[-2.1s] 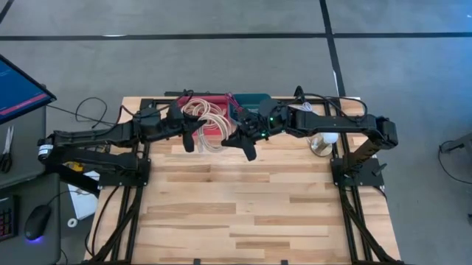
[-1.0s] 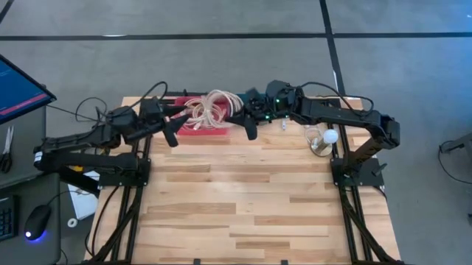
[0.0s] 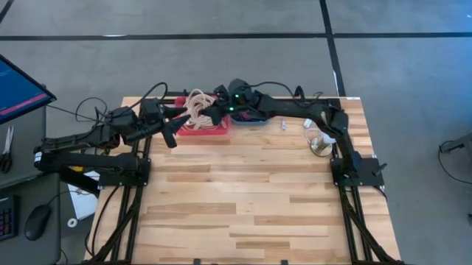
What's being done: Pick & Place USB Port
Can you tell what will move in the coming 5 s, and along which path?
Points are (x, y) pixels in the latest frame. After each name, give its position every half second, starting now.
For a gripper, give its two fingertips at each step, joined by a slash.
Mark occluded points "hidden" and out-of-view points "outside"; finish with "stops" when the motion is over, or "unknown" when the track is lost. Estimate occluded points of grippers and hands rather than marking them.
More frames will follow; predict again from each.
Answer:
coiled beige cable: (202, 110) (206, 114) (210, 112) (216, 106) (217, 109) (206, 112) (201, 112) stops
robot's right gripper: (199, 112)/(199, 112) (199, 113)/(200, 112) (201, 104)/(202, 101) (206, 94)/(207, 92) (209, 97)/(211, 96) (196, 110)/(198, 109) (203, 113)/(205, 112) (204, 113)/(205, 111) (208, 115)/(208, 112) (228, 123)/(228, 120) (238, 132)/(238, 129)

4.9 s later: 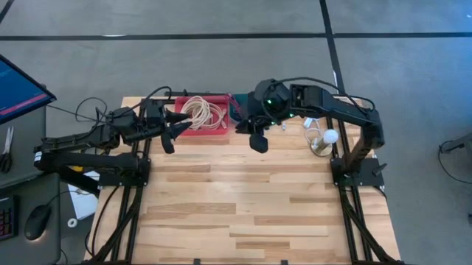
robot's left gripper: (190, 116)/(192, 122) (191, 118)/(192, 125) (189, 124)/(189, 132) (188, 121)/(188, 129) (176, 117)/(176, 126) (180, 126)/(181, 134) (171, 131)/(171, 135) (168, 134)/(168, 137) (171, 136)/(171, 139) (171, 136)/(172, 139) (180, 143)/(180, 146)
robot's right gripper: (236, 131)/(236, 128) (256, 129)/(256, 126) (275, 124)/(275, 121) (276, 130)/(275, 127) (295, 131)/(295, 128) (293, 141)/(293, 138) (300, 141)/(299, 138) (302, 144)/(301, 142) (307, 147)/(307, 144) (303, 148)/(303, 146) (297, 154)/(297, 151)

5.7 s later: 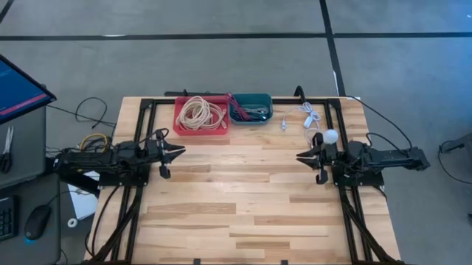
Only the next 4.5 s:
robot's left gripper: (185, 148)/(185, 150) (188, 151)/(189, 153) (187, 154)/(187, 156) (185, 157)/(185, 160) (185, 164)/(184, 167) (186, 153)/(186, 155) stops

